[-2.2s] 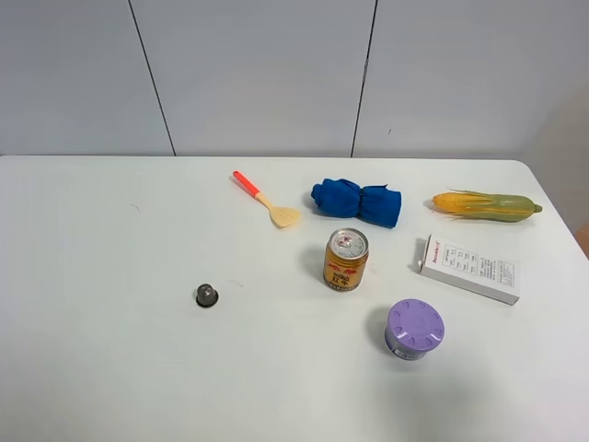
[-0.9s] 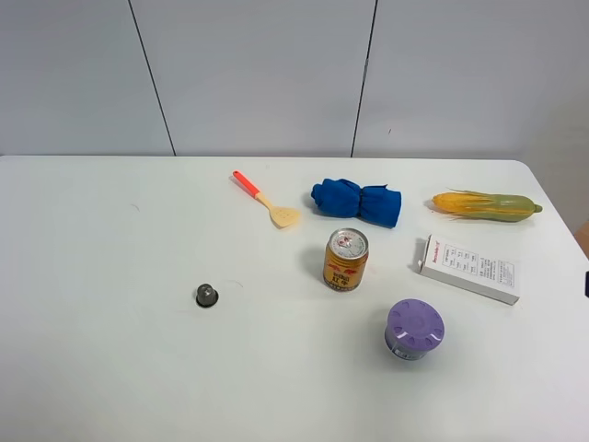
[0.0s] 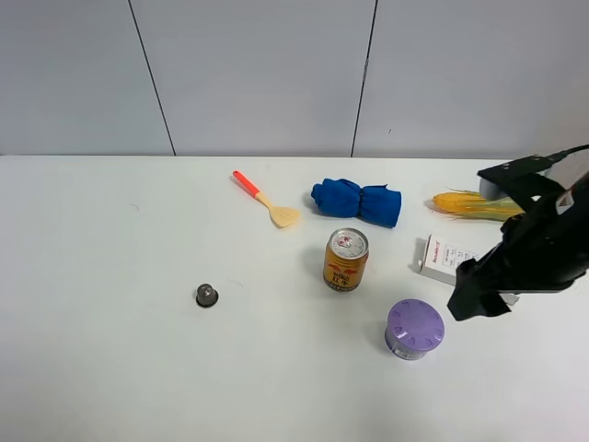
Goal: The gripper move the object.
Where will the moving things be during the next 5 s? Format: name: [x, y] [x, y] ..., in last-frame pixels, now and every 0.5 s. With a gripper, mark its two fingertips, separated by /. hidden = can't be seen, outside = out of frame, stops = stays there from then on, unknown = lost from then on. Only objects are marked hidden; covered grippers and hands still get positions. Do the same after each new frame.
purple-lidded round container: [414, 329] [414, 329] [414, 329] [414, 329] [414, 329] [414, 329] [417, 330] [417, 325] [380, 268] [333, 230] [273, 216]
black robot gripper: [457, 319]/[500, 294] [430, 333]/[474, 303] [407, 344]/[453, 309] [396, 339]/[444, 305] [394, 345]/[442, 309] [394, 352]/[439, 315] [401, 357]/[435, 322] [401, 352]/[435, 317] [365, 300]/[400, 261] [318, 261]/[352, 224] [259, 238]/[289, 211]

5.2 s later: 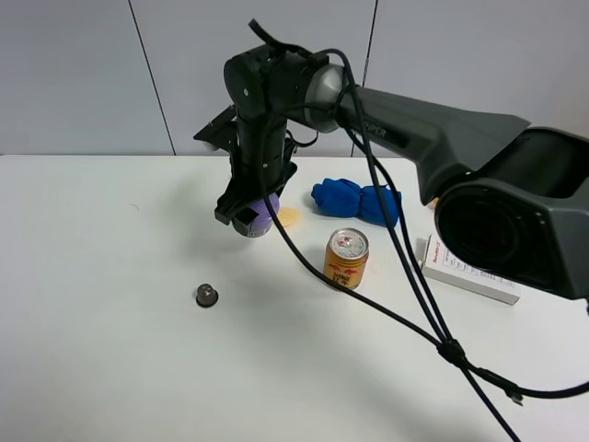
purple-lidded round container: [254, 211] [253, 234] [254, 243] stops
black robot gripper: [240, 231]/[269, 207] [241, 255]/[268, 229] [243, 264]/[269, 237] [242, 268]/[273, 237] [230, 251]/[274, 212] [215, 185]/[272, 146] [231, 128]/[298, 91] [344, 195]/[407, 161] outside outside outside

